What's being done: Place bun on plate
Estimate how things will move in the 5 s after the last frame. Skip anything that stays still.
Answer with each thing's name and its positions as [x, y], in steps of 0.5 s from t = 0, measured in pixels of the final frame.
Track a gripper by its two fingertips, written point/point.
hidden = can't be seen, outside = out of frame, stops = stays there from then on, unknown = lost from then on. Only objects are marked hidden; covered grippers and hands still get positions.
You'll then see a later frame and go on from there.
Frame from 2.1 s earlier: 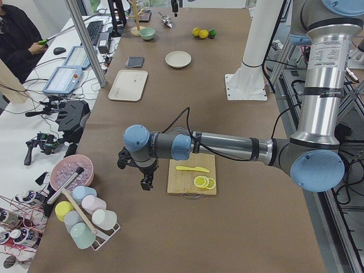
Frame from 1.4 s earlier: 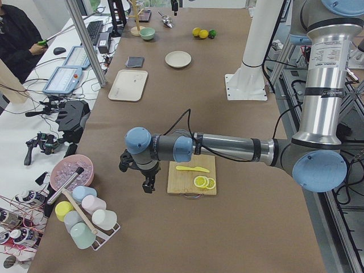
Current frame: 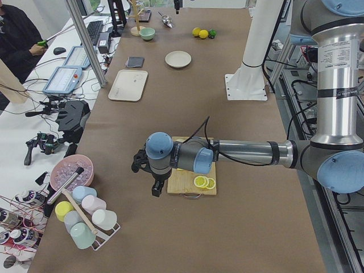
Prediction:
round cream plate: [178, 59] [178, 59] [178, 59] [178, 59] [178, 59] [178, 59] [178, 59] [178, 59] [177, 60] [176, 61] [178, 67]
robot's left gripper: [159, 192]/[166, 174] [159, 191]/[166, 172] [164, 193]/[171, 174] [165, 192]/[172, 173] [166, 194]/[173, 175] [162, 193]/[169, 174] [161, 194]/[168, 175] [157, 195]/[163, 176] [153, 194]/[160, 175] [153, 193]/[160, 174] [152, 183]/[156, 164]
robot's right gripper: [177, 15]/[175, 10] [176, 13]/[175, 8] [176, 13]/[174, 8] [176, 14]/[174, 9] [175, 14]/[174, 10] [173, 22]/[172, 18] [175, 43]/[174, 38] [178, 53]/[177, 49] [177, 56]/[176, 53] [174, 54]/[174, 54] [175, 61]/[175, 61]

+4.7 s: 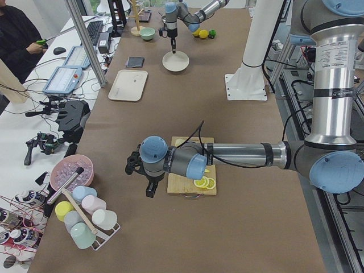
pale bun: [181, 143] hidden hidden [181, 143] [181, 143] [180, 139] [180, 125] [178, 102] [181, 93] [185, 86] [188, 82]
round cream plate: [176, 61] [179, 71] [182, 79] [185, 84] stops
robot's left gripper: [153, 192]/[159, 173] [154, 175]/[156, 157] [165, 154]/[166, 139] [175, 148]/[176, 135] [179, 148]/[180, 137] [180, 145]/[180, 140] [177, 131]/[177, 126] [180, 97]/[179, 92] [186, 84]/[186, 81] [188, 85]/[187, 81] [183, 85]/[181, 77]
robot's right gripper: [173, 54]/[173, 54] [177, 65]/[177, 65] [184, 73]/[184, 73] [183, 75]/[183, 72] [178, 70]/[179, 66] [177, 69]/[178, 65] [169, 60]/[171, 56] [159, 43]/[161, 40] [160, 31]/[160, 27] [162, 28]/[162, 24] [162, 26]/[162, 23]

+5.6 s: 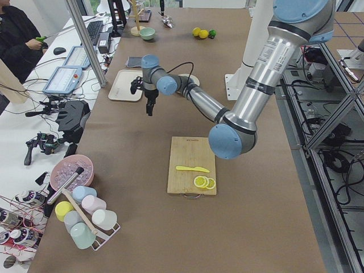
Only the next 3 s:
robot's left gripper: [150, 116]/[154, 105] [132, 164]/[139, 149] [129, 181]/[137, 163] [135, 187]/[143, 169] [140, 192]/[147, 173] stops
robot's right gripper: [163, 16]/[162, 12] [167, 10]/[166, 7] [170, 11]/[168, 7] stops

